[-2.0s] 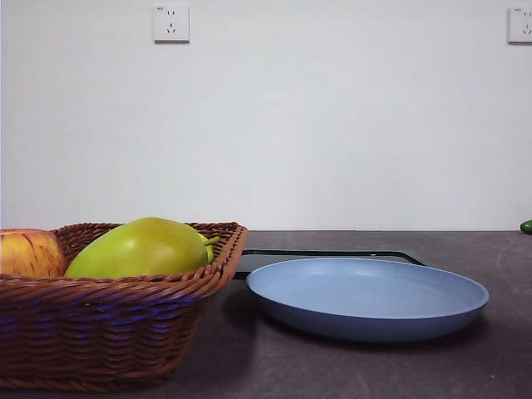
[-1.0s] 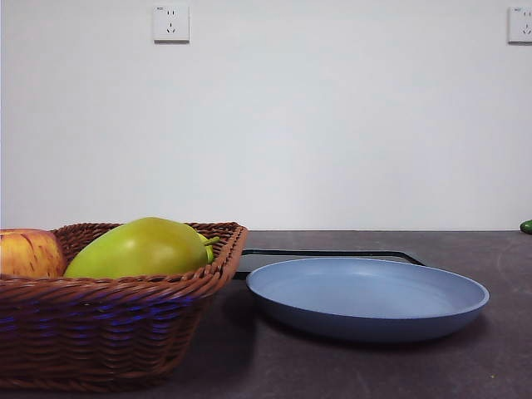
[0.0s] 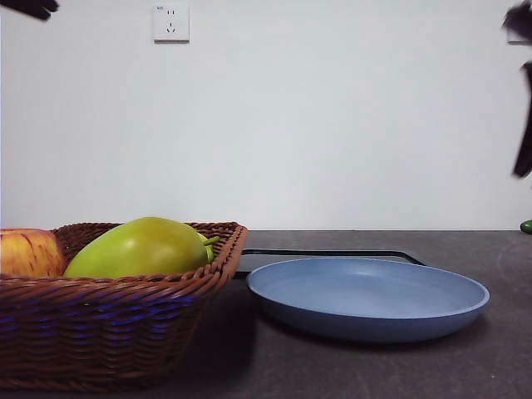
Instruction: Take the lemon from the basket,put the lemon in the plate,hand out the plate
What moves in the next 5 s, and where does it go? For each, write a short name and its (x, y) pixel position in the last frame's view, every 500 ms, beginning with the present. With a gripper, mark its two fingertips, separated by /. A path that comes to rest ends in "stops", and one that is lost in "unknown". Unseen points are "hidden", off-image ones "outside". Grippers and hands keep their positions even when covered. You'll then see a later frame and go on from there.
blue plate: (367, 298) (367, 298) (367, 275) (383, 169) (388, 150) (388, 149) (393, 154) (348, 168) (329, 141) (333, 157) (343, 199)
yellow lemon: (183, 254) (183, 254) (183, 254) (183, 254) (181, 254) hidden (179, 150) (311, 59) (322, 93) (330, 128) (351, 177)
left gripper: (48, 17)/(57, 7) (43, 40)/(49, 34) (47, 61)/(60, 50) (100, 170)/(166, 114) (123, 247)/(202, 211) (132, 259)/(198, 244) (157, 172)/(207, 150) (282, 73)/(345, 60) (290, 106)/(355, 96) (289, 121)/(357, 112) outside
right gripper: (516, 175)/(530, 183) (448, 270)/(490, 279) (448, 264)/(461, 267) (465, 160)/(478, 163) (470, 143)/(483, 146) (471, 141)/(483, 145) (475, 145)/(487, 148) (436, 167)/(448, 170) (424, 149)/(438, 155) (424, 162)/(435, 167) (418, 193)/(425, 202)

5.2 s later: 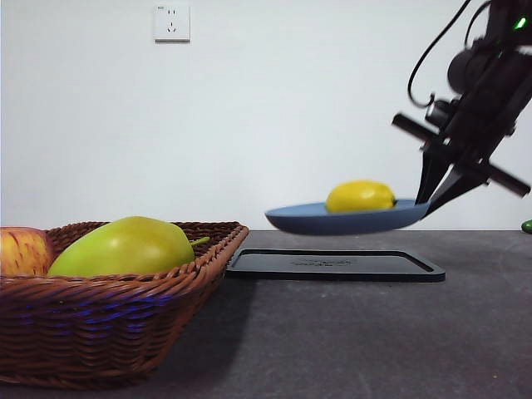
blue plate: (347, 218) (350, 254) stops
yellow lemon: (360, 199) (362, 241) stops
right gripper: (416, 208)/(420, 218) (413, 246)/(423, 254) (429, 168)/(456, 180) (469, 35)/(526, 4) outside outside outside outside outside outside outside

